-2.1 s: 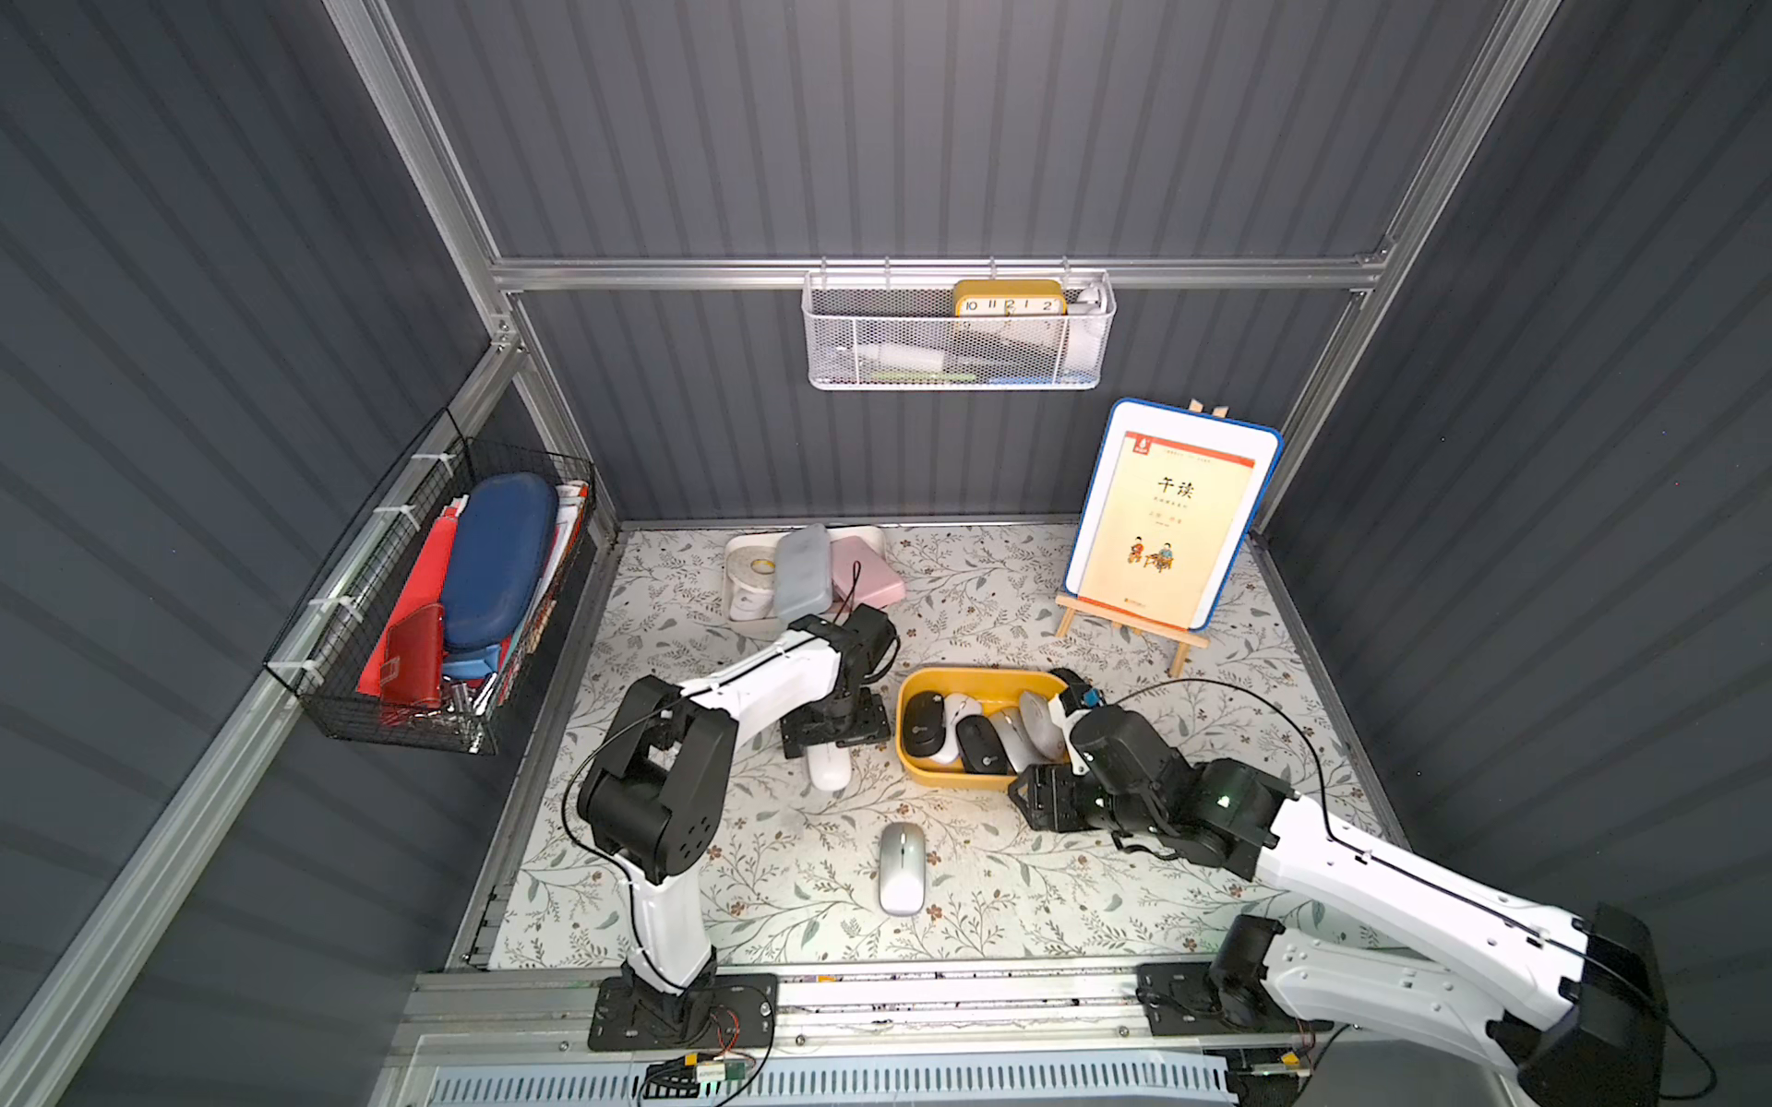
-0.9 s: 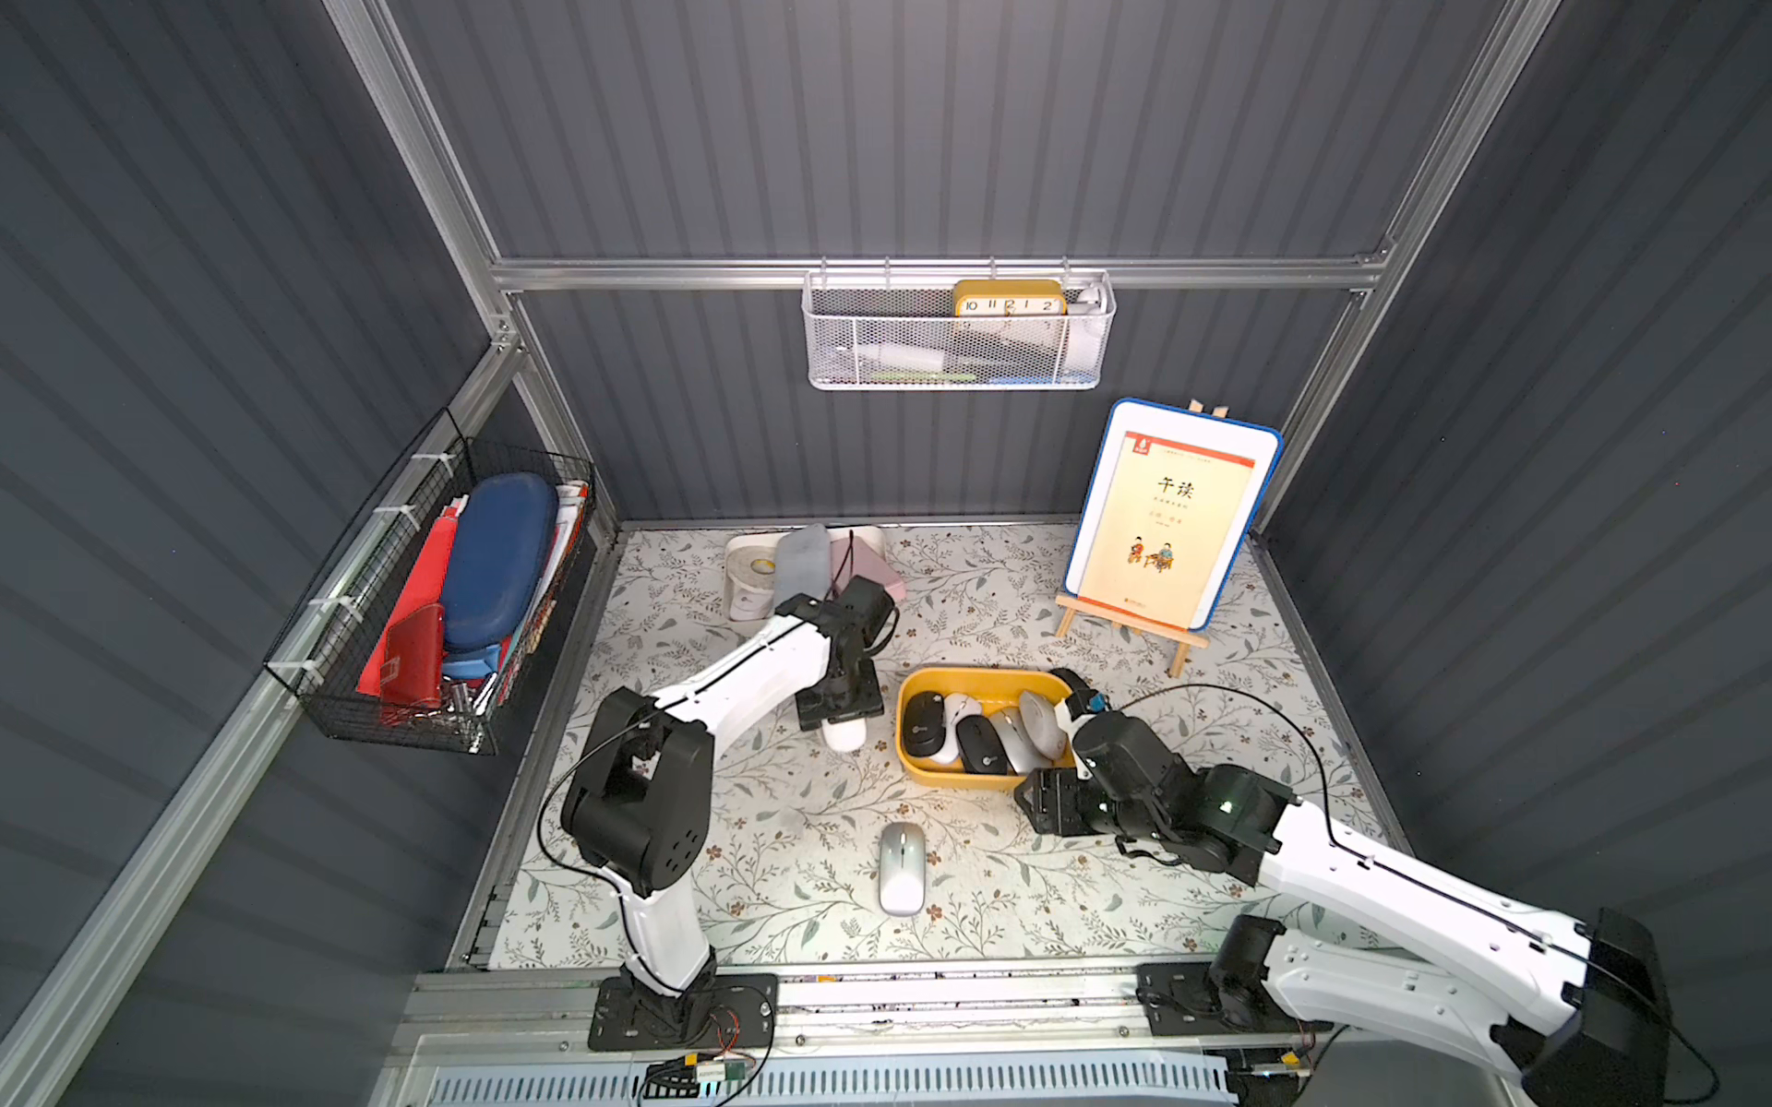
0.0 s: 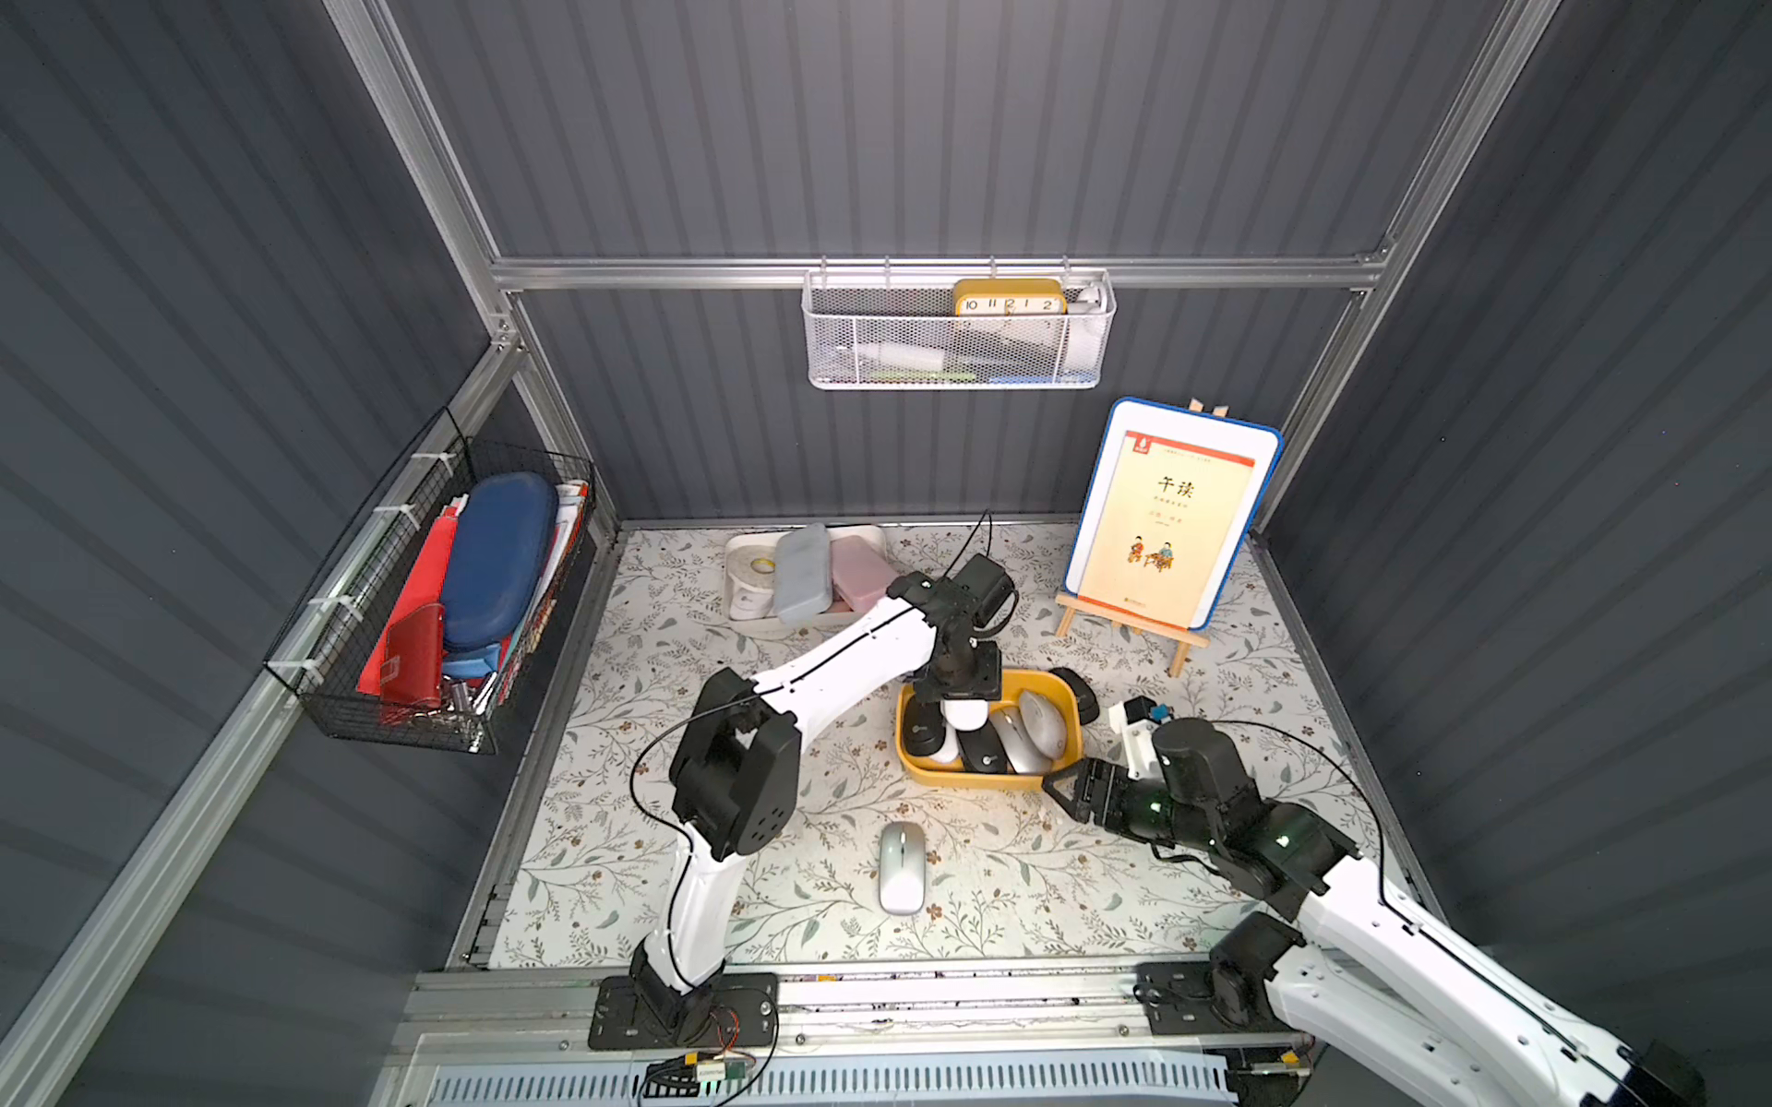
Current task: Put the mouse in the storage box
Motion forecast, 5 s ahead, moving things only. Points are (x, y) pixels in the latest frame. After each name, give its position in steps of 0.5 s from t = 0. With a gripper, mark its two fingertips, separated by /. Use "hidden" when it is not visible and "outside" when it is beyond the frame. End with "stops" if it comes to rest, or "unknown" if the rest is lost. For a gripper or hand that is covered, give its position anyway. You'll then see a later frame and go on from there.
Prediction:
silver mouse: (903, 866) (903, 866) (903, 866) (903, 866) (903, 866) (903, 866) (903, 866) (904, 863) (907, 850) (941, 761) (950, 720)
robot's left gripper: (949, 696)/(994, 695) (952, 708)/(996, 707) (949, 723)/(1000, 726) (957, 684)/(1021, 685) (890, 791)/(966, 790) (851, 887)/(928, 875) (866, 890)/(937, 879) (873, 883)/(928, 876) (878, 869)/(924, 865) (917, 766)/(967, 762) (931, 724)/(975, 727)
robot's right gripper: (1047, 780)/(1081, 790) (1051, 784)/(1087, 794) (1056, 785)/(1092, 794) (1062, 784)/(1101, 792) (1054, 771)/(1095, 778) (1048, 779)/(1087, 785) (1013, 842)/(1051, 845) (1028, 837)/(1068, 841) (1030, 837)/(1070, 841) (1041, 827)/(1082, 831) (1073, 823)/(1118, 829)

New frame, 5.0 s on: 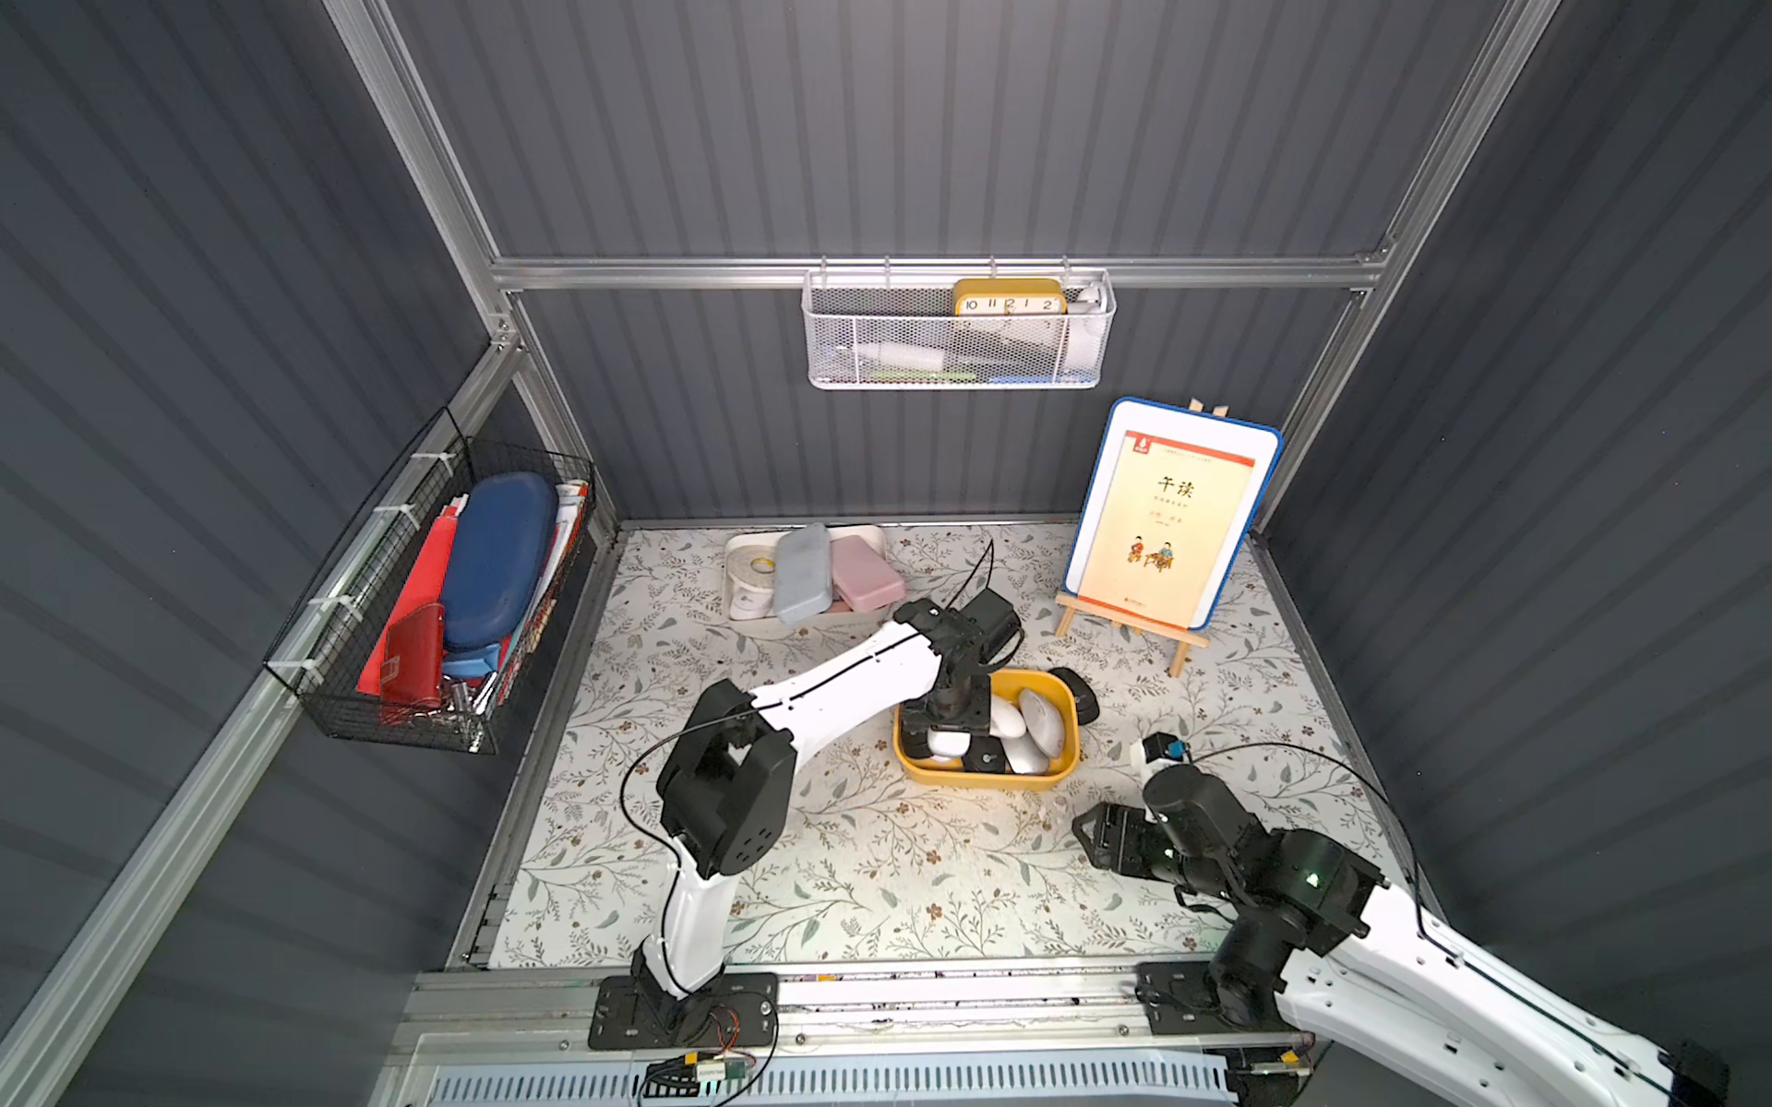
white mouse: (994, 714) (994, 714) (994, 714) (994, 714) (987, 714) (958, 714) stops
silver mouse: (950, 720) (950, 720) (950, 720) (950, 720) (942, 720) (914, 722) stops
yellow storage box: (986, 728) (986, 728) (986, 728) (986, 728) (979, 728) (950, 728) stops
robot's left gripper: (930, 724)/(975, 726) (930, 727)/(976, 729) (916, 714)/(979, 718) (892, 655)/(968, 652) (870, 659)/(943, 652) (865, 670)/(937, 663) (868, 667)/(940, 661) (874, 675)/(938, 663) (895, 681)/(950, 667) stops
robot's right gripper: (1073, 823)/(1118, 829) (1077, 823)/(1122, 829) (1081, 818)/(1127, 824) (1119, 687)/(1168, 705) (1086, 693)/(1128, 705) (1047, 700)/(1091, 704) (1043, 681)/(1097, 670) (1050, 692)/(1101, 680) (1051, 707)/(1098, 697) stops

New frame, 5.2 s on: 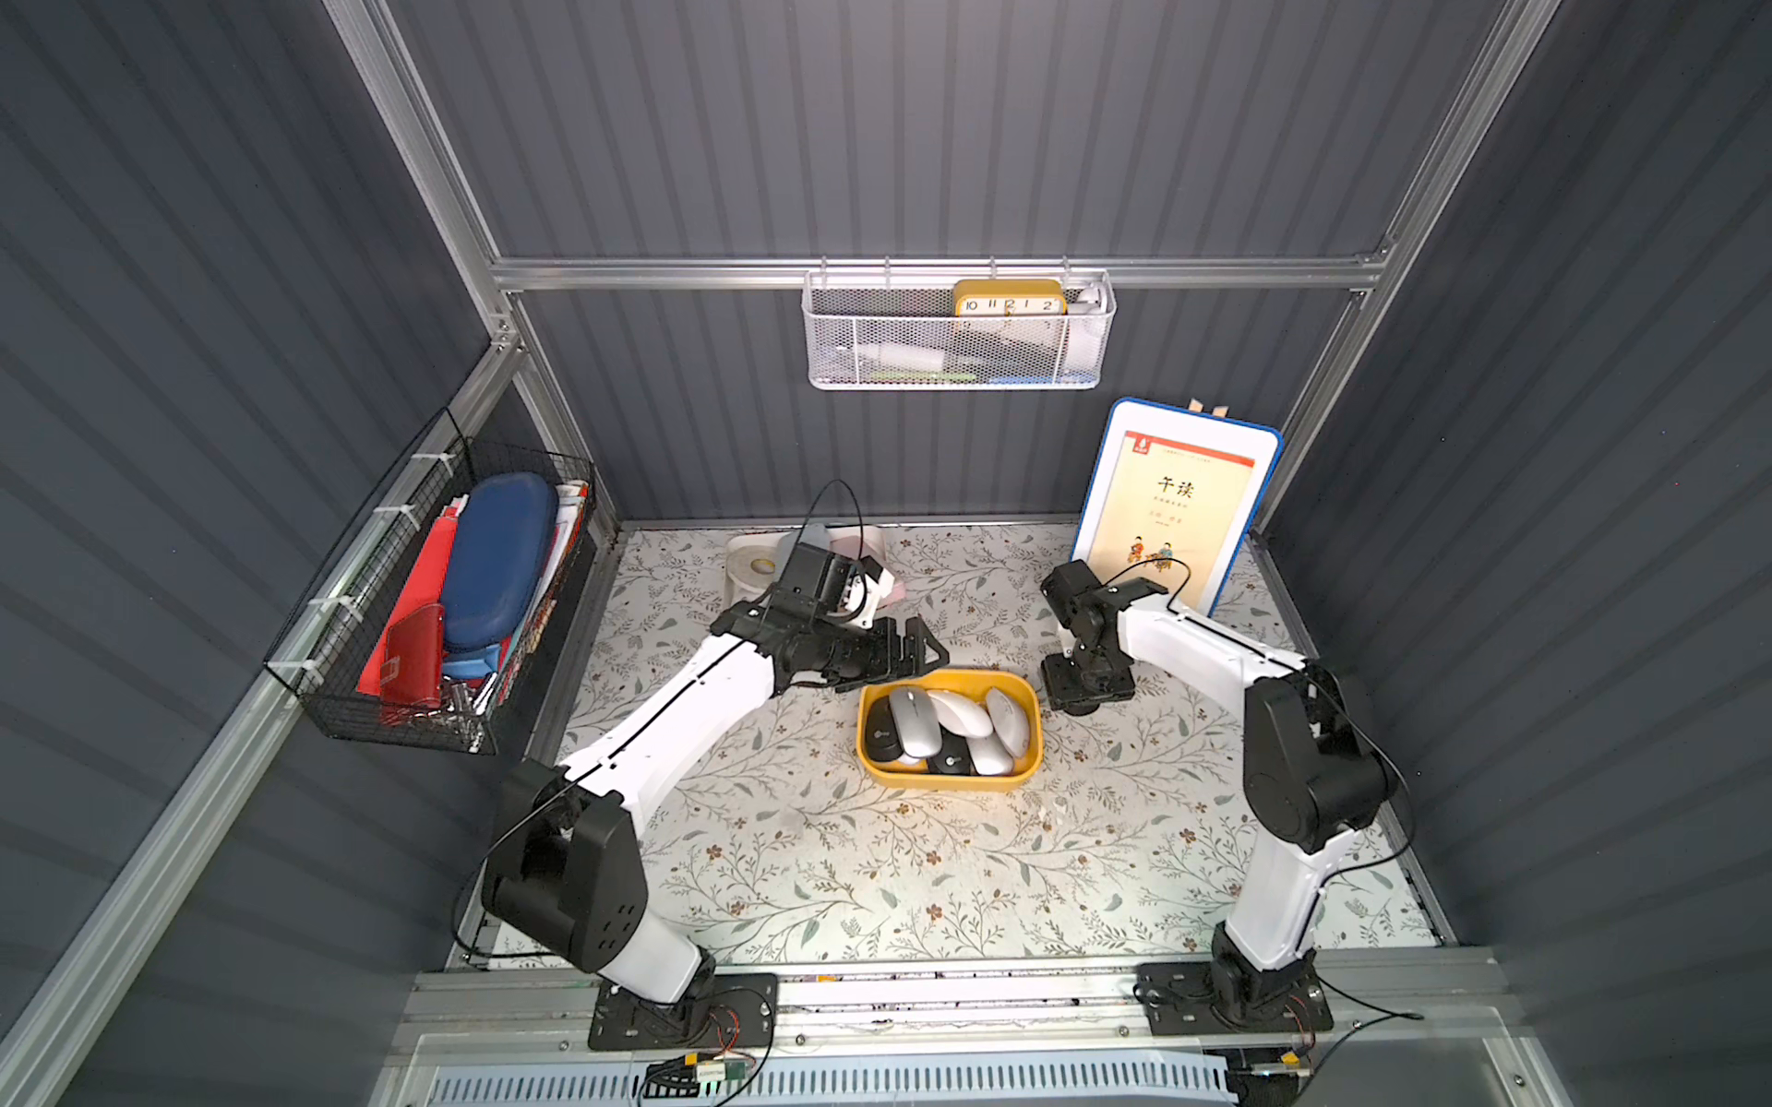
black mouse: (1069, 686) (993, 692) (955, 713) (955, 733) (972, 743) stops
robot's left gripper: (892, 673)/(947, 661) (856, 669)/(915, 653) (813, 696)/(870, 667) (816, 694)/(872, 666) (820, 695)/(875, 666) (805, 670)/(865, 642) (773, 594)/(841, 573) (683, 606)/(754, 596) (656, 658)/(723, 642) (630, 653)/(695, 628) (629, 653)/(695, 628)
robot's right gripper: (1056, 700)/(1096, 692) (974, 712)/(1013, 694) (931, 733)/(968, 715) (930, 746)/(975, 724) (954, 721)/(1005, 699) (1038, 676)/(1095, 667) (1119, 621)/(1201, 617) (1135, 659)/(1208, 656) stops

